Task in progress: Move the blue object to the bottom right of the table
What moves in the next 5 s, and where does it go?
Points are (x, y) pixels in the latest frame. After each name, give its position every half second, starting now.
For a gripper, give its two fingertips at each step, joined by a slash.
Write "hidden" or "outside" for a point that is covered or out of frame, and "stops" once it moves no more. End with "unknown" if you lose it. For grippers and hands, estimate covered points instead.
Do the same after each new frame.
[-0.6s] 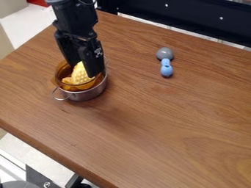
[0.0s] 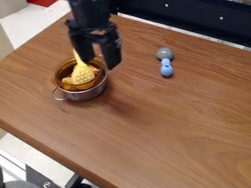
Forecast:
blue-handled gray scoop: (166, 61) (166, 61) (166, 61) (166, 61) (166, 61) (166, 61) (163, 61) (161, 64) (162, 69) (175, 84) (187, 101)
black robot gripper: (87, 61)/(114, 68) (117, 55)/(146, 57) (147, 49)/(178, 45) (152, 55)/(183, 52) (159, 63)/(190, 61) (153, 70)/(182, 69) (154, 71)/(173, 71) (154, 75)/(168, 76) (154, 79)/(169, 81) (166, 93)/(182, 97) (176, 107)/(191, 114)

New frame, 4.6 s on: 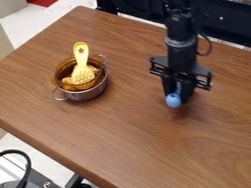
blue-handled gray scoop: (180, 89) (189, 104) (199, 119) (209, 134) (210, 140) (210, 144) stops
black robot gripper: (170, 97)/(186, 102) (178, 110)/(193, 117) (186, 122)/(200, 131) (194, 135)/(206, 146) (194, 138)/(209, 152) (191, 131)/(211, 151) (176, 111)/(202, 129) (149, 85)/(180, 97) (122, 64)/(153, 69) (104, 49)/(133, 51) (115, 45)/(143, 46)

